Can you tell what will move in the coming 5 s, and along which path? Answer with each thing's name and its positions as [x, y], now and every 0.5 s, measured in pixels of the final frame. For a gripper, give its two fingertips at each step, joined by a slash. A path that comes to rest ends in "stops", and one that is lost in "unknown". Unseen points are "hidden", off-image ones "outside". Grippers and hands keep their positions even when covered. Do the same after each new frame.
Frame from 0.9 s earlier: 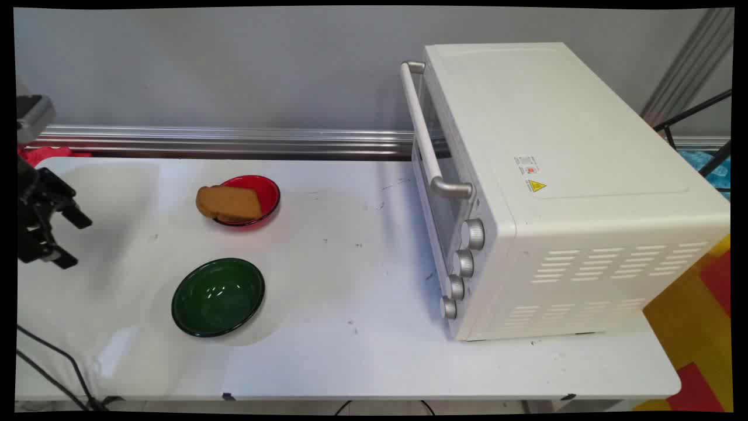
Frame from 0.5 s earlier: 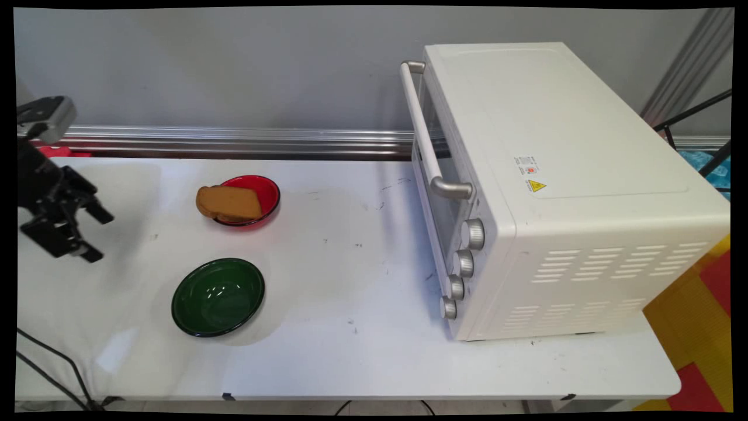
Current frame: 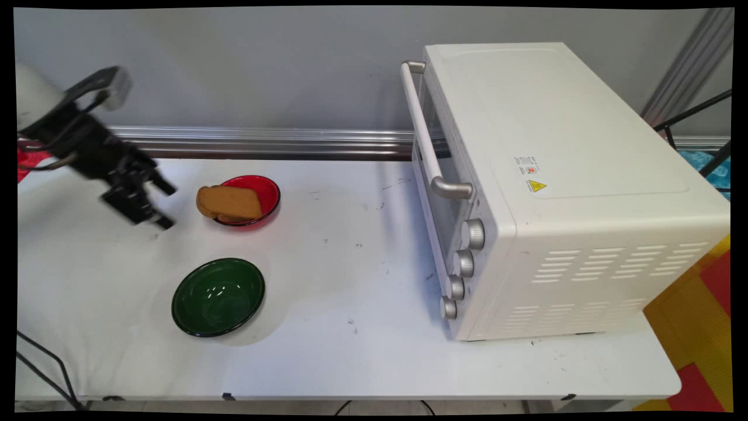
white oven door with glass window and handle: [434, 173] [434, 173] [434, 173] [434, 173] [434, 173] [434, 173] [434, 173] [433, 173] [430, 173] [419, 174] [402, 178]
black robot gripper: [169, 226]/[173, 192] [258, 182]/[253, 151] [327, 137]/[317, 110] [376, 109]/[363, 84] [408, 97]/[396, 76] [418, 92]/[406, 72] [432, 99]/[418, 78] [437, 111]/[424, 90] [429, 124]/[418, 101] [406, 139]/[396, 117] [376, 156]/[367, 133]

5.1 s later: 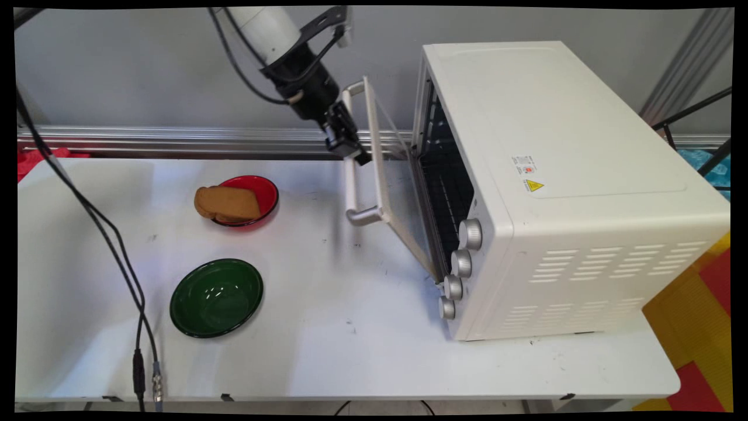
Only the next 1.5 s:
white oven door with glass window and handle: [397, 180] [385, 187] [376, 195] [370, 201]
black robot gripper: [367, 161]/[358, 138] [344, 175]/[338, 152] [327, 187]/[321, 163] [318, 195]/[312, 171]

